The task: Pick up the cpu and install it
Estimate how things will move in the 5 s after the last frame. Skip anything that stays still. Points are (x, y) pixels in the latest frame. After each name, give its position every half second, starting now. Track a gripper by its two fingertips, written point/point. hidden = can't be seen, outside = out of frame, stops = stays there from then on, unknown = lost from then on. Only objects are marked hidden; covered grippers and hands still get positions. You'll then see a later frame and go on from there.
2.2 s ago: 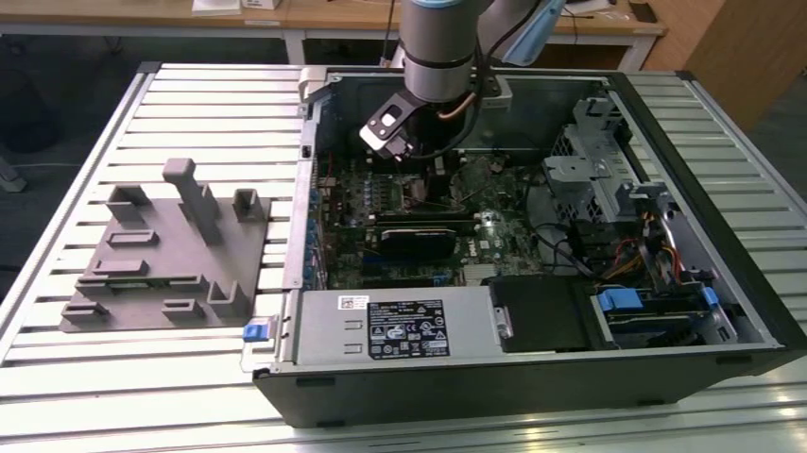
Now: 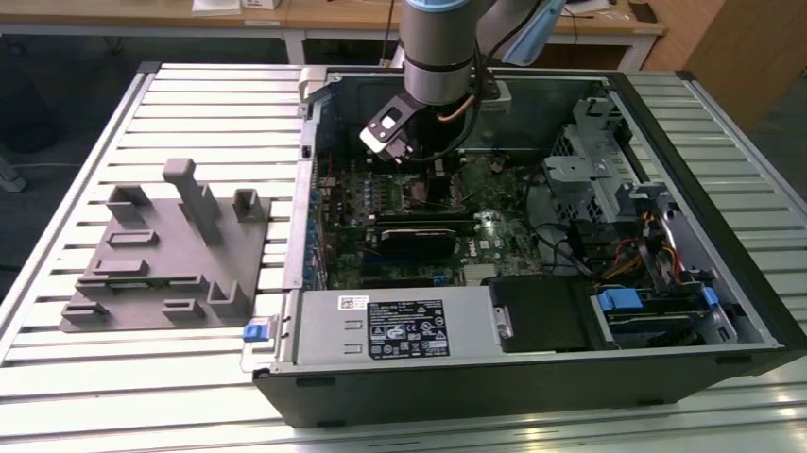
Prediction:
gripper: (431, 211)/(427, 186) (431, 210)/(427, 186) (431, 210)/(427, 185) (431, 210)/(427, 185) (431, 209)/(427, 184) (431, 208)/(427, 183) (432, 204)/(428, 179) (432, 199)/(429, 177) stops

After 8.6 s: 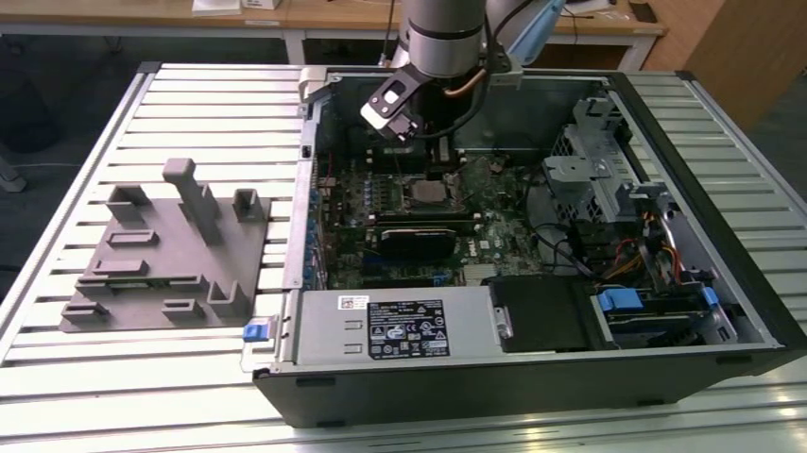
gripper: (433, 183)/(433, 183) (434, 181)/(434, 181) (435, 173)/(435, 173) (436, 169)/(436, 168) (437, 172)/(437, 172) (447, 172)/(447, 172) (450, 172)/(450, 171) (453, 172)/(453, 171) (456, 171)/(456, 171) (460, 171)/(460, 171) (464, 171)/(464, 170)

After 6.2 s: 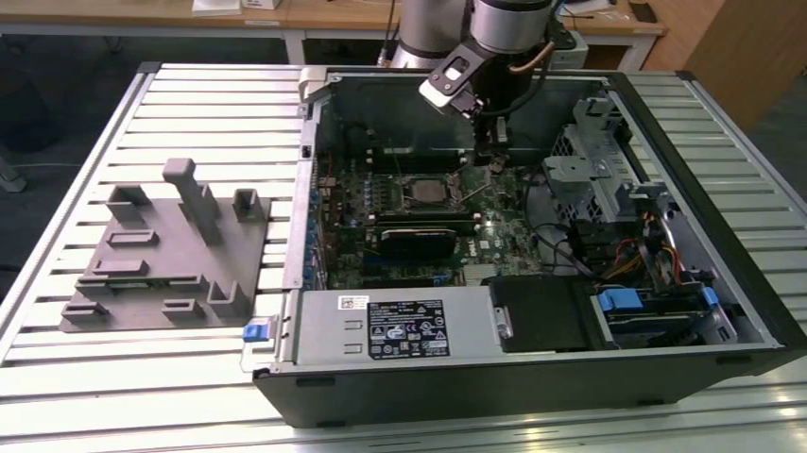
gripper: (480, 169)/(480, 168) (486, 168)/(486, 168) (491, 168)/(491, 168) (496, 168)/(495, 168) (498, 168)/(498, 167) (499, 168)/(499, 167) (499, 169)/(499, 169) (498, 173)/(498, 173) stops

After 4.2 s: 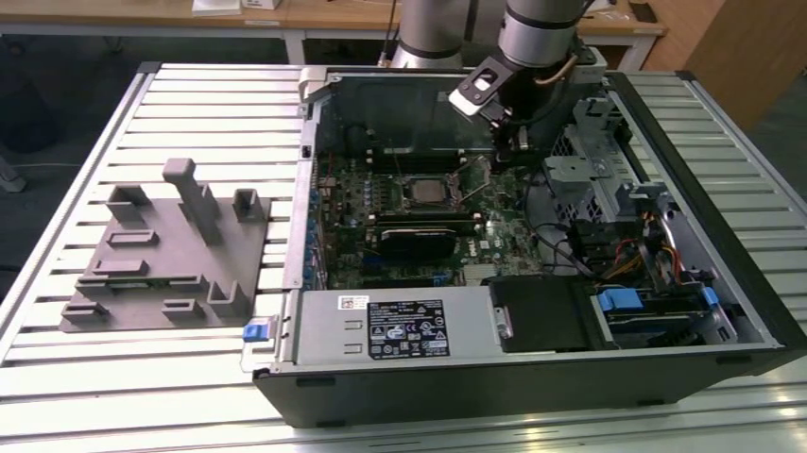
metal CPU socket cover: (473, 179) (472, 178) (471, 177) (470, 176) (468, 176) (465, 175) (462, 174) (460, 174) stops
gripper: (495, 173)/(495, 173) (493, 173)/(492, 173) (492, 173)/(492, 173) (490, 173)/(490, 173) (489, 173)/(489, 173) (488, 174)/(488, 173) (484, 174)/(484, 173) (480, 174)/(480, 173) (477, 174)/(476, 174) stops

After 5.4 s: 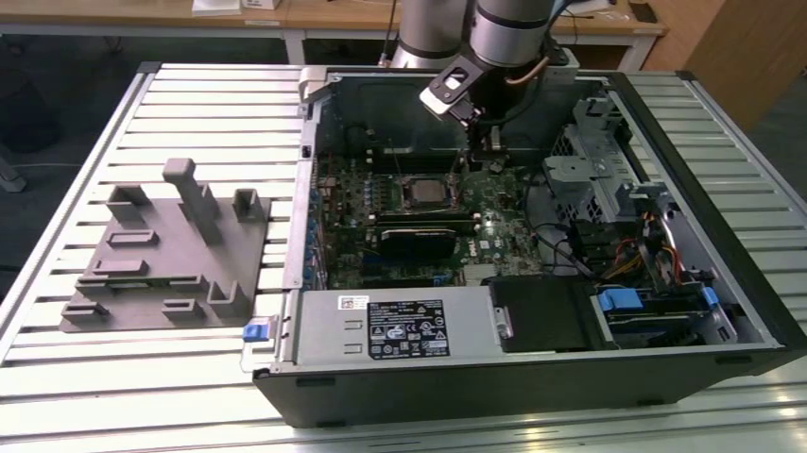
metal CPU socket cover: (454, 172) (452, 172) (451, 172) (446, 174) (439, 178) (432, 187) stops
gripper: (472, 174)/(471, 174) (469, 174)/(469, 174) (467, 175)/(467, 174) (464, 175)/(464, 175) (460, 176)/(460, 175) (456, 179)/(456, 178) (452, 180)/(452, 179) (450, 180)/(450, 180) (447, 180)/(447, 180) (445, 182)/(445, 182) (440, 184)/(440, 184)

